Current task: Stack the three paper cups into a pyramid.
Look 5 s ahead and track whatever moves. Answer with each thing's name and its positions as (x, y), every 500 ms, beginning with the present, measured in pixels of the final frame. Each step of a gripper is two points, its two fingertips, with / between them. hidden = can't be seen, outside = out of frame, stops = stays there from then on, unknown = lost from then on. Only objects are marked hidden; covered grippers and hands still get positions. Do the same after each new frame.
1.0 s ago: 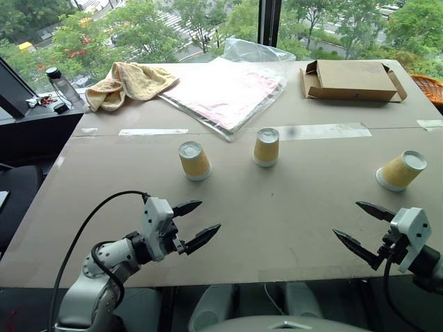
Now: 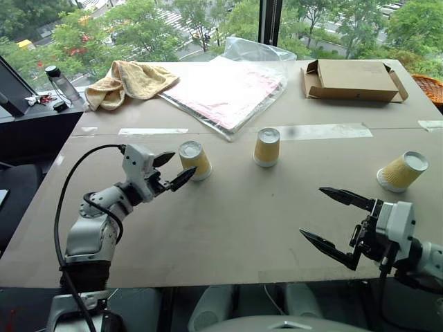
yellow paper cup: (195, 161) (215, 168) (241, 176) (257, 181) (256, 184) (253, 185) stops
yellow paper cup: (267, 147) (267, 147) (267, 147) (267, 147) (266, 147) (261, 146) (259, 145) (261, 138) (292, 178) (291, 186) (288, 189)
yellow paper cup: (401, 172) (401, 172) (401, 172) (401, 172) (400, 171) (397, 168) stops
left gripper: (175, 153)/(197, 167) (204, 156)/(222, 170) (236, 162)/(248, 177) (256, 166)/(265, 184) (249, 169)/(257, 195) (206, 172)/(216, 198) (191, 177)/(202, 203) (187, 173)/(199, 200) (194, 172)/(199, 201) (198, 172)/(200, 204) (205, 173)/(207, 206)
right gripper: (319, 188)/(300, 230) (328, 195)/(305, 233) (338, 202)/(310, 236) (345, 203)/(314, 234) (341, 183)/(310, 211) (308, 129)/(283, 148) (274, 127)/(258, 144) (267, 127)/(256, 140) (300, 165)/(287, 184) (297, 174)/(284, 191) (337, 163)/(314, 178)

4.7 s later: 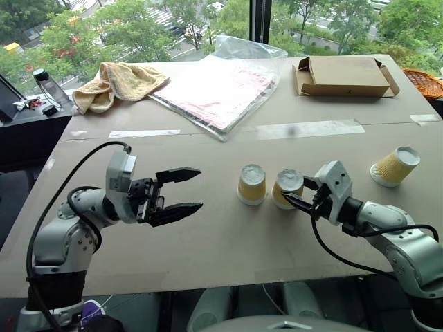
yellow paper cup: (395, 167) (395, 167) (395, 167) (397, 167) (396, 166) (396, 165) (371, 165) (328, 165) (285, 165) (276, 166) (276, 167)
left gripper: (201, 172)/(203, 204) (207, 174)/(209, 208) (214, 173)/(217, 209) (218, 168)/(223, 203) (214, 172)/(218, 205) (204, 180)/(206, 212) (199, 178)/(201, 209) (200, 169)/(203, 199) (201, 161)/(205, 189) (201, 159)/(206, 187) (200, 167)/(206, 194)
right gripper: (293, 177)/(281, 193) (366, 154)/(336, 169) (409, 143)/(374, 154) (414, 149)/(390, 154) (420, 146)/(394, 152) (415, 146)/(390, 153) (384, 146)/(363, 157) (338, 144)/(319, 161) (292, 141)/(275, 165) (285, 139)/(269, 169) (310, 153)/(292, 187)

